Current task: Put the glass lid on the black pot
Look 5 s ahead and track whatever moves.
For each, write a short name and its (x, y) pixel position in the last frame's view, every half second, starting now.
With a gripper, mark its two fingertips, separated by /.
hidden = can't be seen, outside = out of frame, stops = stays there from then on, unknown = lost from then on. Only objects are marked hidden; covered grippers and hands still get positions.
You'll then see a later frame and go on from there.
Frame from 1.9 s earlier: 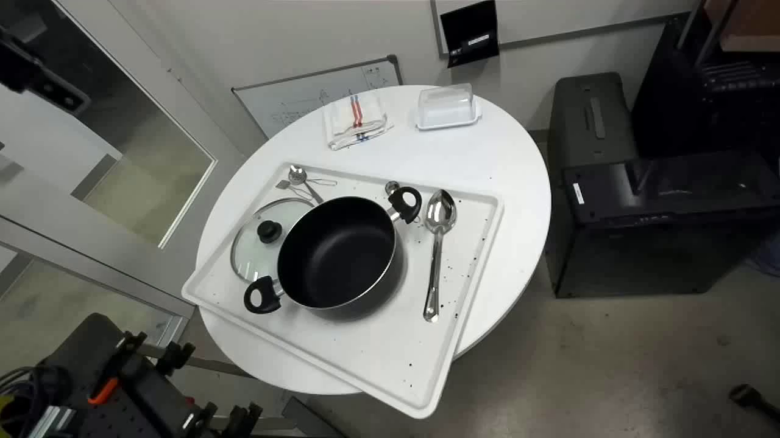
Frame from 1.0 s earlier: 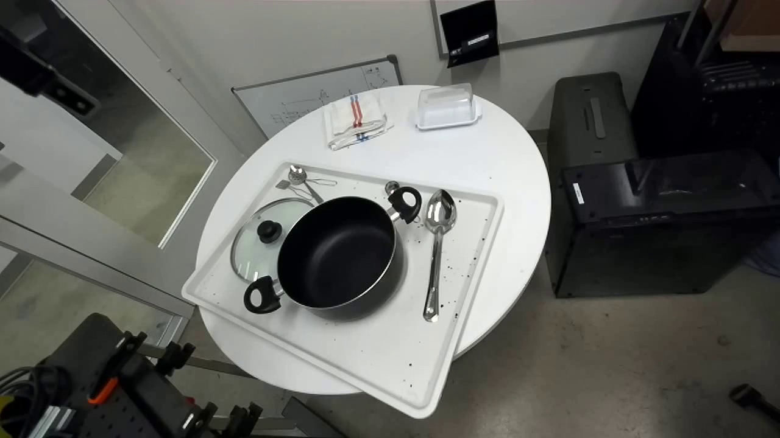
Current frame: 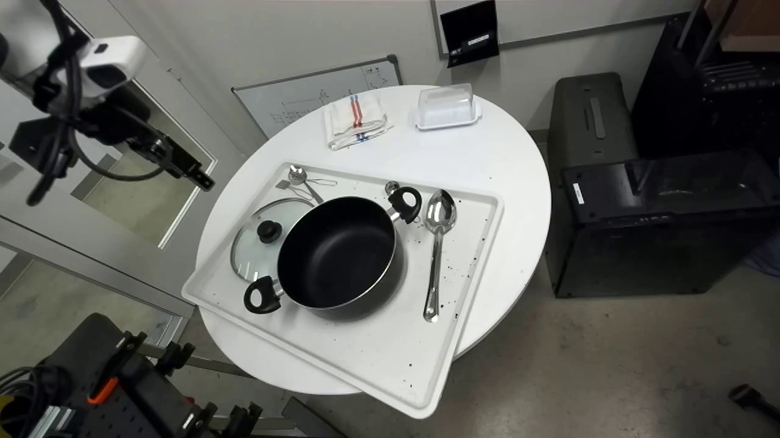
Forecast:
glass lid with black knob: (275, 241) (275, 241) (275, 241) (275, 241) (275, 241) (275, 241) (275, 241) (271, 240) (256, 237) (240, 231) (235, 230)
gripper: (212, 186)/(185, 175) (237, 213)/(212, 206) (256, 228)/(232, 224) (272, 231)/(249, 227) (280, 230)/(258, 226) (278, 231)/(256, 227) (274, 233)/(262, 230) (273, 233)/(261, 230) (257, 232)/(246, 229) (237, 221)/(225, 219) (227, 216)/(215, 214)

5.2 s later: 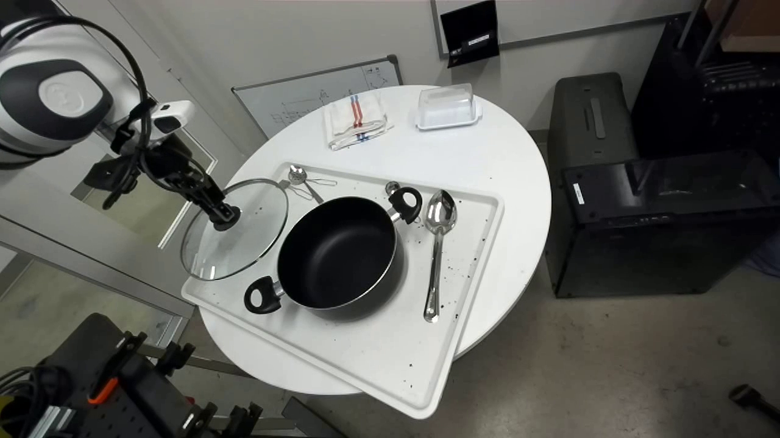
glass lid with black knob: (234, 230) (259, 240) (289, 248) (307, 249) (321, 247) (332, 248) stops
gripper: (231, 218)/(219, 215) (256, 230)/(245, 224) (285, 240)/(275, 230) (301, 242)/(292, 229) (316, 242)/(307, 228) (326, 244)/(318, 230) (330, 247)/(321, 233) stops

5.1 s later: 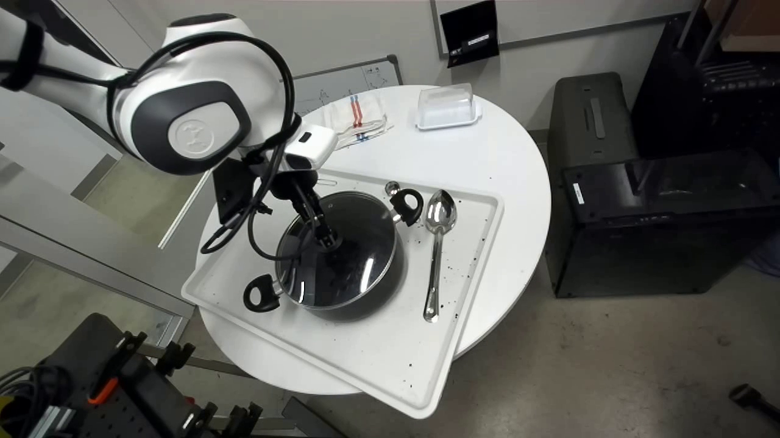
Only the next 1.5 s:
gripper: (332, 247)/(324, 232) (329, 250)/(322, 236) (330, 253)/(321, 235) (330, 244)/(315, 218)

